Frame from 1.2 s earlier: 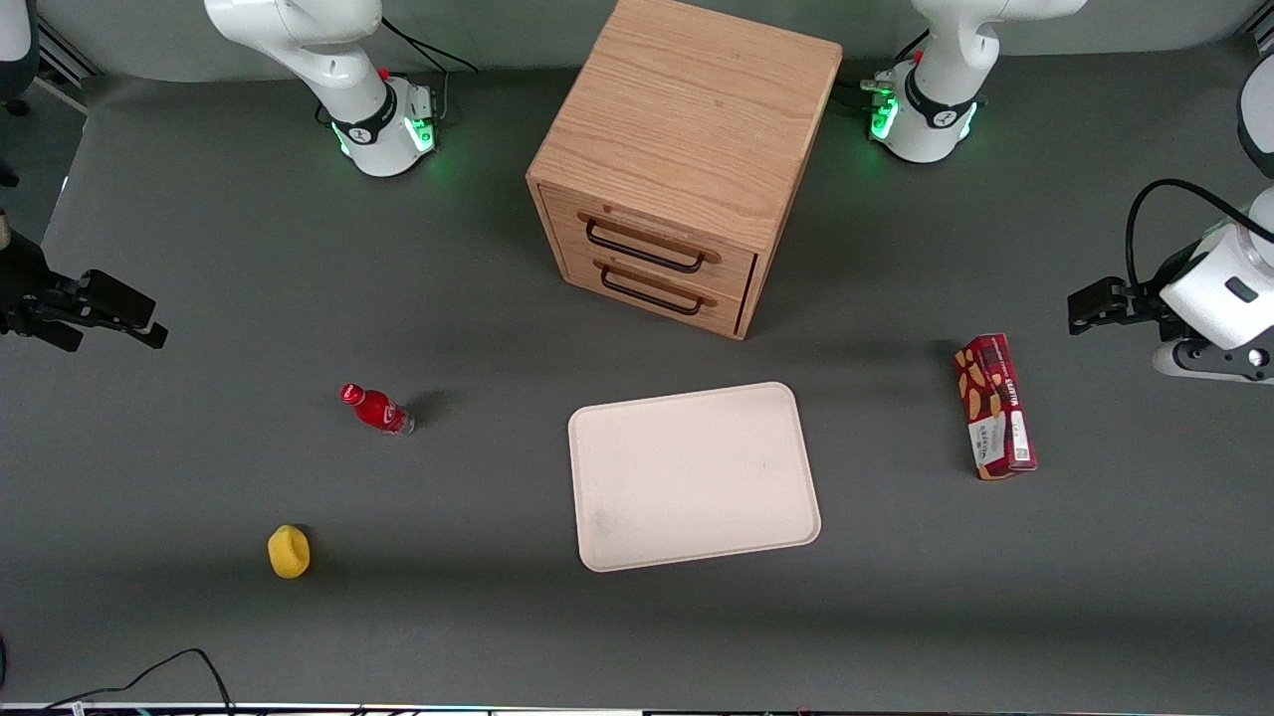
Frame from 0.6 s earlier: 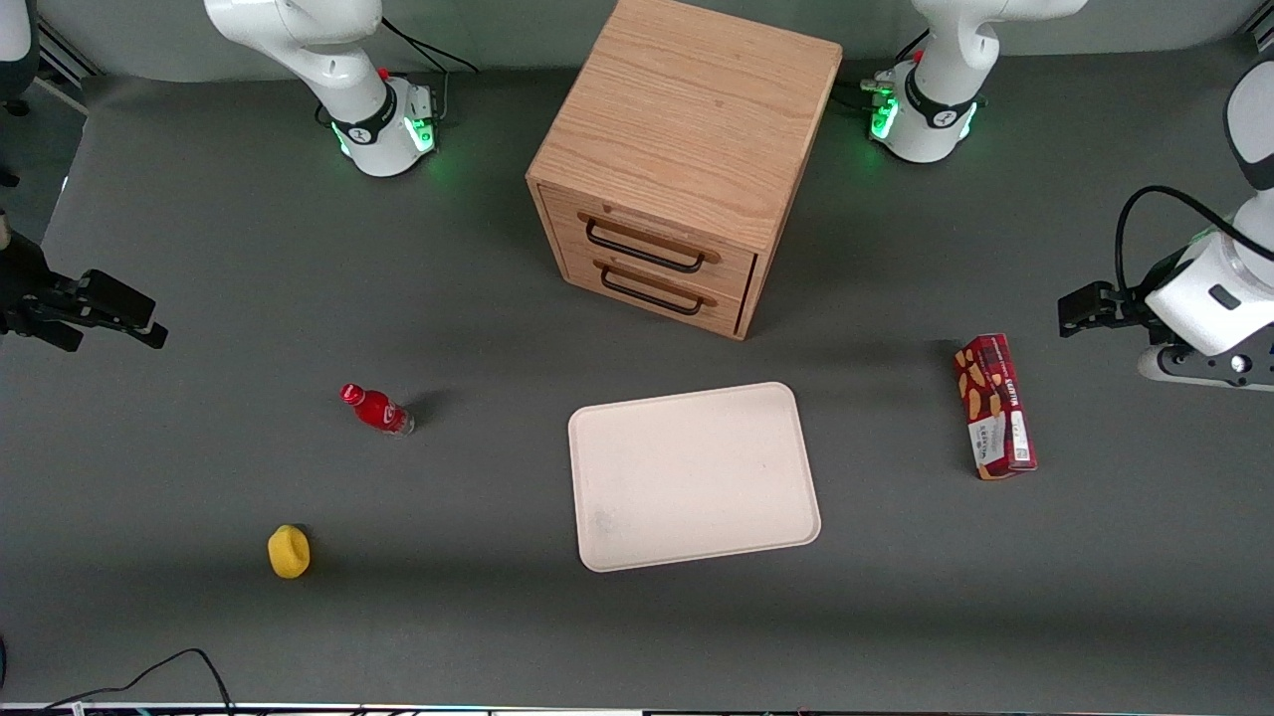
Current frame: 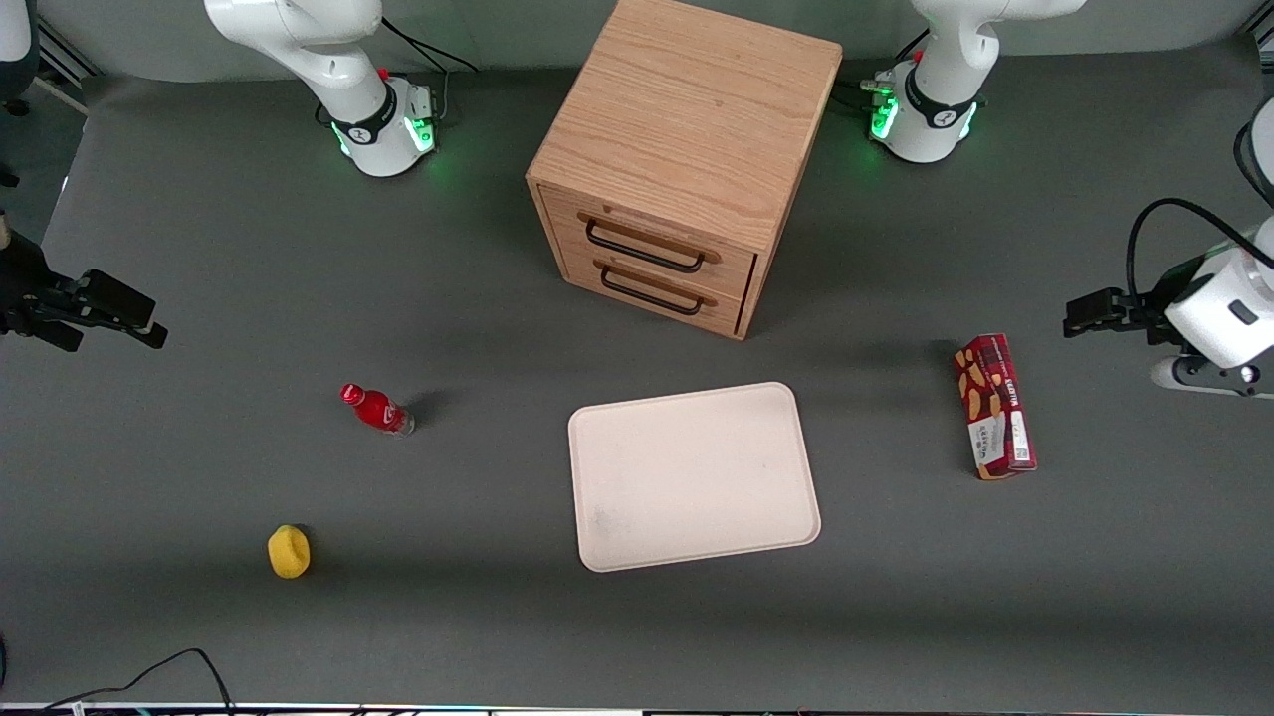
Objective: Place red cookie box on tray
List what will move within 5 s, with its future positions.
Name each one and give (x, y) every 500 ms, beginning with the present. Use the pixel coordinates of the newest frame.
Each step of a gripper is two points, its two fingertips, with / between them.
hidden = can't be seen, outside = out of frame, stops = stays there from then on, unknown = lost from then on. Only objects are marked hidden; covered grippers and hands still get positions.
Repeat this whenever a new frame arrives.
red cookie box: (995, 406) (995, 406) (995, 406) (980, 408) (953, 412) (864, 424) (785, 435) stops
right gripper: (1067, 306)/(1065, 332) (1034, 343)/(1034, 364) (1001, 380)/(1003, 396) (977, 399)/(979, 414) (958, 405)/(960, 421) (866, 422)/(869, 437) (783, 435)/(787, 449) (785, 433)/(789, 447) (786, 432)/(790, 446) (923, 368)/(924, 388) (1084, 293)/(1080, 322)

